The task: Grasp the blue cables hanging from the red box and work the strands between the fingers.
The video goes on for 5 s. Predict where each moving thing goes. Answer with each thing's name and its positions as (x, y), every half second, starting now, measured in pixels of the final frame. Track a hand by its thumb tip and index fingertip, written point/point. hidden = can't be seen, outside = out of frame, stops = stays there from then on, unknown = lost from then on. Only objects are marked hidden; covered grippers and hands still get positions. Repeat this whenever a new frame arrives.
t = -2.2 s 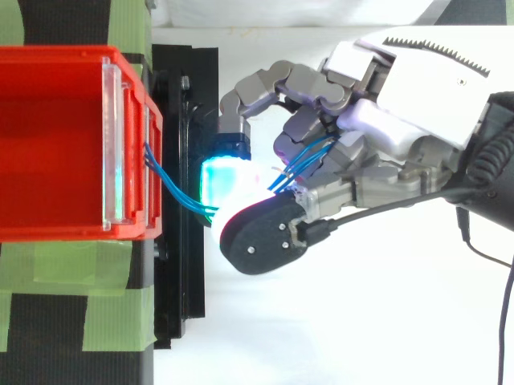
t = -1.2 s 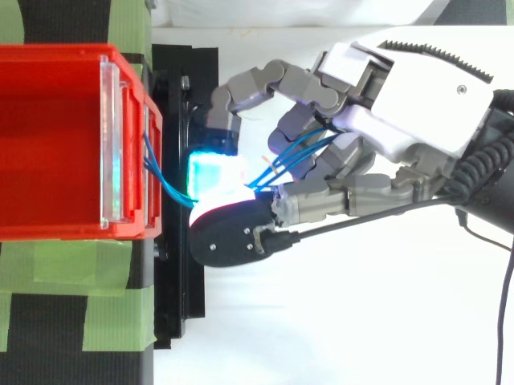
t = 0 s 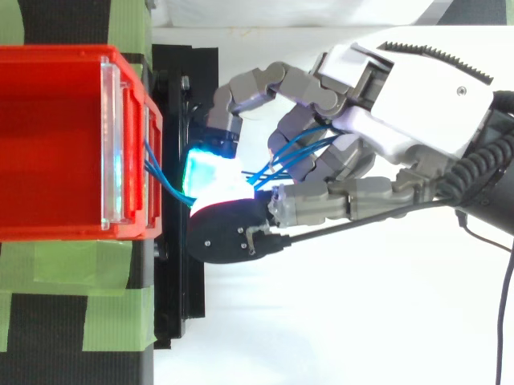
five-fingered robot hand: (186, 238)/(204, 219) (189, 241)/(208, 220) (192, 244)/(211, 221) (193, 244)/(213, 222) (193, 245)/(215, 223) (193, 243)/(214, 223) (191, 232)/(205, 219) (188, 221)/(195, 216) (188, 218)/(195, 214) (188, 218)/(197, 213) (189, 224)/(200, 216)

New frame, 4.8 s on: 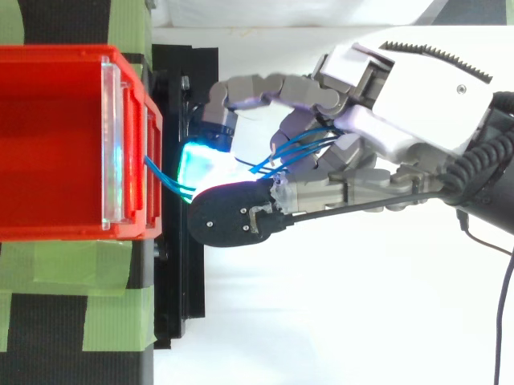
blue cable bundle: (239, 169) (239, 177) (239, 190) (238, 196) (237, 191) (238, 193) (238, 191) (238, 190) (237, 196) (237, 208) (236, 219)
five-fingered robot hand: (188, 217)/(198, 212) (191, 235)/(203, 223) (213, 270)/(223, 234) (220, 284)/(238, 235) (204, 266)/(216, 231) (205, 274)/(215, 231) (197, 261)/(189, 213) (194, 252)/(189, 214) (201, 266)/(193, 226) (215, 296)/(200, 246) (229, 325)/(208, 266)

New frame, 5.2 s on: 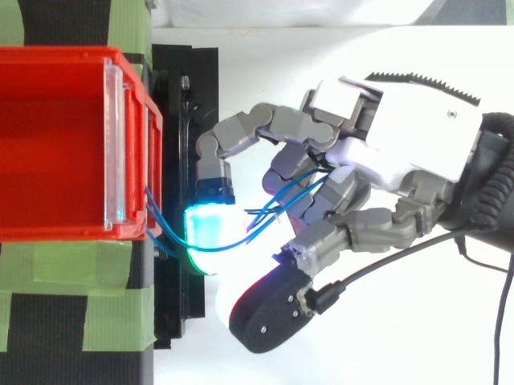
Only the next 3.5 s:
blue cable bundle: (236, 224) (238, 209) (240, 202) (242, 198) (243, 195) (244, 190) (245, 184) (246, 179)
five-fingered robot hand: (234, 337)/(210, 274) (220, 296)/(217, 265) (208, 277)/(218, 258) (200, 271)/(214, 254) (191, 266)/(210, 249) (198, 262)/(217, 246) (209, 258)/(228, 242) (220, 255)/(238, 238)

